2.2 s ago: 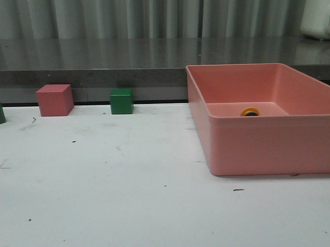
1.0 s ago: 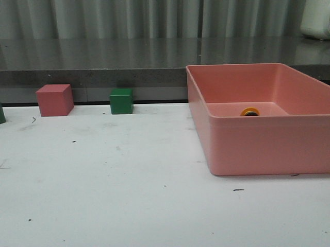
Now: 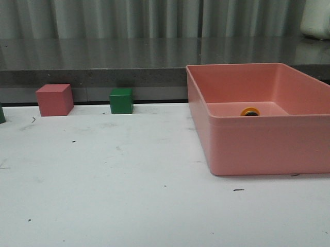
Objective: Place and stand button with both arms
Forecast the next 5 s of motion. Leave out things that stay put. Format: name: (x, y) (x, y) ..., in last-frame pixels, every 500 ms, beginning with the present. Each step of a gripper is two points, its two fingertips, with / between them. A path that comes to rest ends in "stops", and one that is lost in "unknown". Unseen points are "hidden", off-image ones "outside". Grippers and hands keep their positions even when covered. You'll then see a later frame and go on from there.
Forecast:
yellow-capped push button: (253, 123) (253, 123) (253, 123) (253, 123) (253, 123) (253, 123) (252, 86) (190, 48) (128, 78) (93, 131) (80, 153)
robot's right gripper: outside outside outside (261, 61)/(300, 67) (232, 106)/(265, 112) (236, 127)/(260, 131) (240, 103)/(259, 107) (188, 30)/(210, 35) (49, 91)/(79, 93) (63, 149)/(88, 153) (64, 154)/(90, 158)

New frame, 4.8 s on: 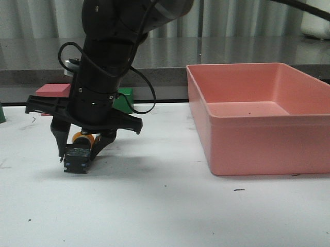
robot's left gripper: outside outside outside outside outside outside outside outside outside/(47, 38) (49, 108)/(94, 104) (56, 151)/(98, 149)
robot's right gripper: (65, 154)/(89, 158) (58, 146)/(91, 152) (70, 81)/(79, 83) (192, 26)/(192, 26) outside outside outside stops

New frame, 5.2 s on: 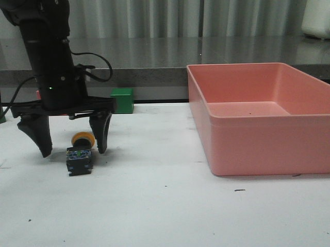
yellow-capped push button: (80, 154) (79, 154) (68, 133) (60, 111) (59, 106) (50, 128) (43, 141) (42, 142) stops
robot's left gripper: (55, 157)/(97, 155) (67, 157)/(92, 155) (69, 153)/(87, 152) (55, 107)/(73, 108) (58, 90)/(74, 90) (59, 106)/(74, 110) (47, 133)/(63, 137) (44, 132)/(65, 137) (40, 117)/(66, 123) (5, 27)/(35, 30) outside

